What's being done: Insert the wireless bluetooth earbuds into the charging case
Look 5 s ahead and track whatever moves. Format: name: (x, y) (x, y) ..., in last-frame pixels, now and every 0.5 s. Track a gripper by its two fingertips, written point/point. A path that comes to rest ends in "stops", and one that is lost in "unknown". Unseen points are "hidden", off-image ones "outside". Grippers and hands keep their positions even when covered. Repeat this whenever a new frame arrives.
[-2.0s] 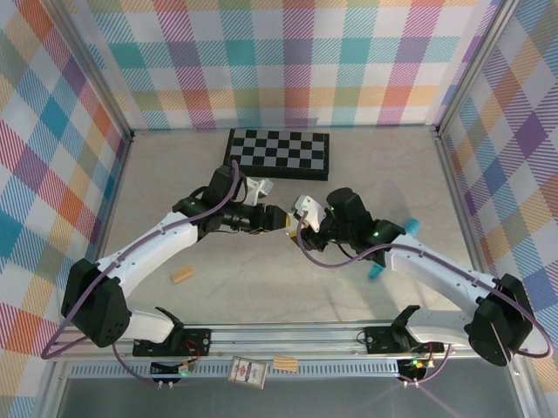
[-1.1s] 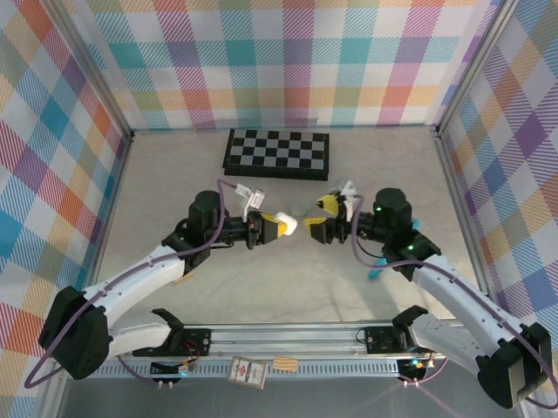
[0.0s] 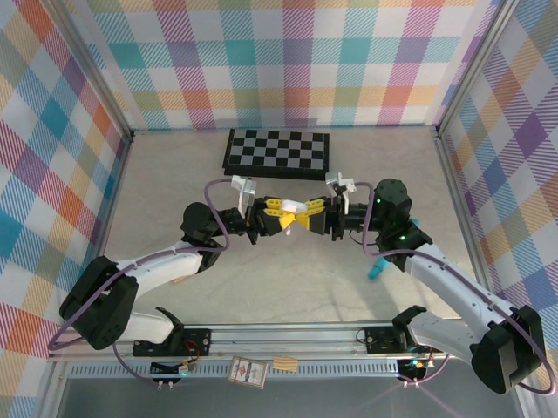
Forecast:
white charging case: (293, 209) (290, 214) (287, 219) stops
robot's left gripper: (295, 211)/(294, 215) (291, 221)/(290, 237) (290, 230)/(290, 241) (292, 225)/(292, 234) (292, 223)/(292, 234) (292, 222)/(292, 234) (292, 222)/(292, 233) (293, 222)/(293, 232) (293, 224)/(293, 231) stops
robot's right gripper: (298, 215)/(298, 212) (300, 213)/(300, 209) (294, 224)/(294, 220) (295, 231)/(295, 226) (294, 229)/(295, 224) (295, 229)/(296, 224) (296, 229)/(297, 224) (296, 228)/(297, 223) (296, 227)/(297, 223) (296, 226)/(297, 221) (296, 224)/(300, 214)

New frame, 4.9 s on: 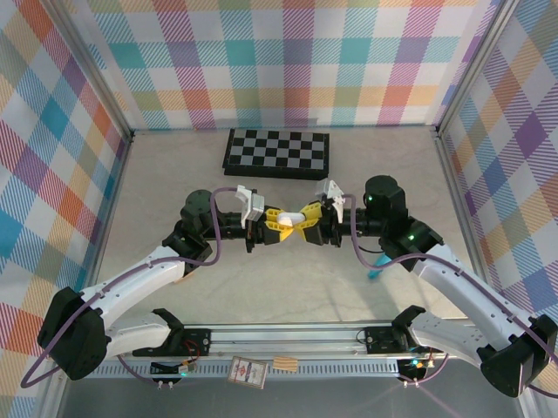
robot's left gripper: (293, 223)/(293, 229) (292, 228)/(292, 233) (288, 229)/(288, 235) (286, 229)/(287, 234) (287, 231)/(287, 236) stops
robot's right gripper: (296, 226)/(299, 216) (300, 214)/(307, 202) (306, 210)/(319, 190) (327, 193)/(348, 194) (318, 206)/(334, 206) (317, 213)/(332, 212) (316, 216)/(328, 215) (318, 221)/(328, 221) (320, 222)/(327, 222) stops

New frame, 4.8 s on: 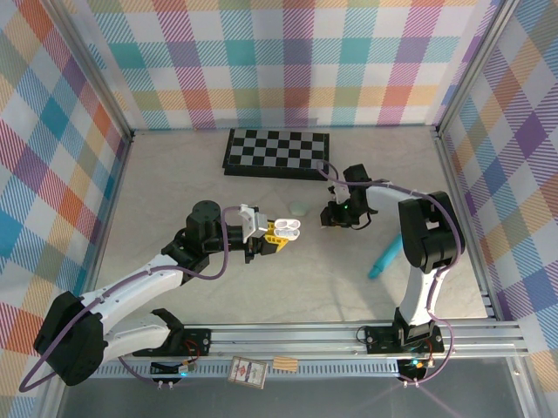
white charging case: (287, 230) (287, 229) (288, 228) (289, 227) (289, 226) (290, 225) (290, 225) (291, 225) (290, 221) (272, 217) (265, 217)
white earbud: (325, 226) (324, 223) (323, 220) (322, 218) (313, 220) (304, 223) (296, 226) hidden (296, 224) (278, 219) (271, 219)
robot's left gripper: (287, 234)/(287, 239) (287, 234)/(287, 239) (288, 233)/(289, 237) (287, 232)/(288, 236) (290, 229)/(291, 233) (290, 232)/(291, 235) (290, 231)/(291, 234) (291, 231)/(292, 235) (289, 226)/(291, 230) (270, 221)/(272, 225) (266, 222)/(268, 226)
robot's right gripper: (322, 224)/(328, 225) (323, 224)/(326, 224) (327, 222)/(331, 221) (323, 215)/(326, 212) (309, 220)/(311, 216) (303, 222)/(305, 218) (302, 223)/(304, 219) (300, 229)/(303, 223) (305, 226)/(315, 209) (305, 216)/(320, 214) (278, 222)/(289, 223)

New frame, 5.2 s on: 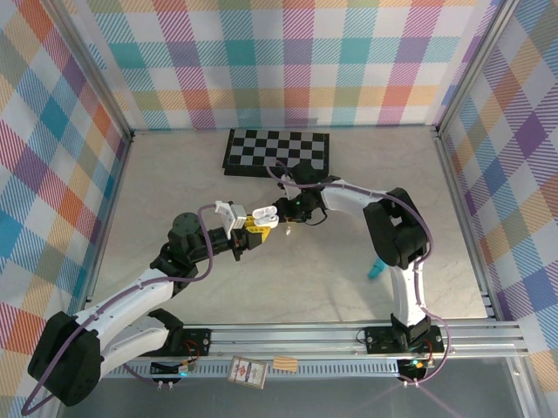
white earbud: (271, 219) (273, 221) (273, 221) (269, 223) (270, 228) (270, 229) (271, 230) (272, 231) (272, 231) (275, 229) hidden
robot's left gripper: (266, 223)/(268, 227) (267, 224)/(270, 228) (268, 225)/(270, 229) (262, 226)/(264, 230) (264, 231)/(266, 235) (265, 232)/(267, 237) (266, 233)/(267, 237) (267, 234)/(268, 238) (267, 234)/(268, 238) (269, 232)/(271, 236) (273, 228)/(275, 232)
robot's right gripper: (271, 220)/(283, 220) (272, 229)/(284, 226) (284, 247)/(296, 243) (276, 233)/(288, 226) (278, 239)/(288, 233) (284, 243)/(290, 239) (284, 242)/(290, 239) (284, 242)/(289, 239) (286, 236)/(290, 234) (296, 211)/(300, 209) (297, 202)/(301, 199)

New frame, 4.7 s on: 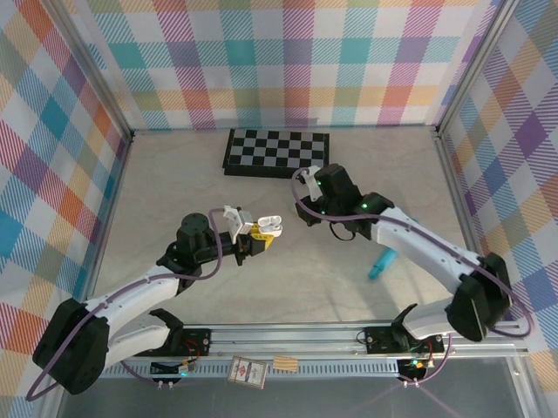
white charging case: (270, 226) (272, 224) (273, 221) (274, 218) (276, 214) (276, 213) (276, 212) (275, 217) (275, 221) (276, 224) (278, 226)
robot's left gripper: (271, 232)/(272, 236) (276, 227)/(278, 231) (278, 226)/(279, 230) (278, 223)/(280, 226) (278, 220)/(280, 224) (278, 220)/(280, 224) (277, 220)/(279, 224) (277, 220)/(278, 225) (275, 224)/(277, 229) stops
robot's right gripper: (299, 207)/(303, 205) (288, 206)/(291, 203) (269, 215)/(272, 212) (267, 217)/(270, 213) (269, 219)/(275, 209) (272, 213)/(288, 193) (270, 218)/(289, 195) (278, 212)/(298, 190) (272, 198)/(295, 184) (277, 211)/(297, 194) (292, 242)/(297, 210)

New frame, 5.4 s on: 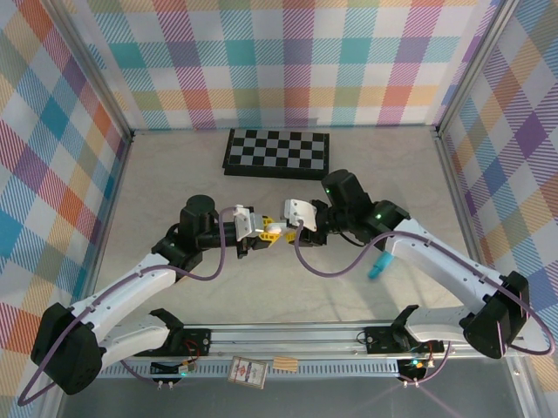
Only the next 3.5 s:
white charging case: (279, 228) (281, 228) (286, 230) (291, 230) (295, 230) (300, 230) stops
robot's left gripper: (278, 229)/(279, 234) (280, 229)/(280, 234) (277, 215)/(282, 238) (261, 214)/(274, 242) (254, 222)/(271, 248) (197, 208)/(228, 216) (182, 214)/(212, 216) (181, 206)/(210, 206)
robot's right gripper: (286, 236)/(287, 220) (286, 234)/(286, 226) (292, 234)/(294, 228) (296, 234)/(299, 231) (296, 238)/(302, 234) (314, 208)/(339, 196) (366, 207)/(396, 205) (368, 201)/(396, 200)

